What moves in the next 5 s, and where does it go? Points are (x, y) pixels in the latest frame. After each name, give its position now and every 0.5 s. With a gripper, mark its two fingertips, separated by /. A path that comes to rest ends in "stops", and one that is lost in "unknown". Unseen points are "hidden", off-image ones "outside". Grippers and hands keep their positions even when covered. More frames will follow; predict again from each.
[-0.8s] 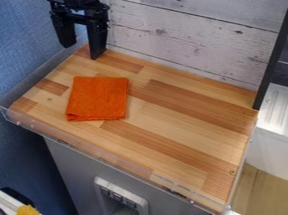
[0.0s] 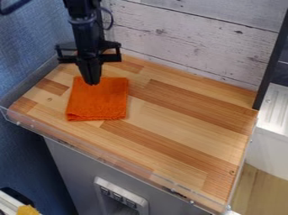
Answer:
folded orange cloth: (98, 98) (98, 98) (99, 98) (109, 101) (119, 104) (124, 111) stops
black robot gripper: (89, 83)/(95, 83) (100, 97)/(106, 96) (104, 99)/(110, 98) (113, 102)/(118, 102) (121, 105)/(126, 106) (124, 113)/(133, 114) (100, 91)/(123, 97) (79, 69)/(107, 78) (63, 53)/(90, 61) (55, 47)/(83, 55) (48, 42)/(76, 48)

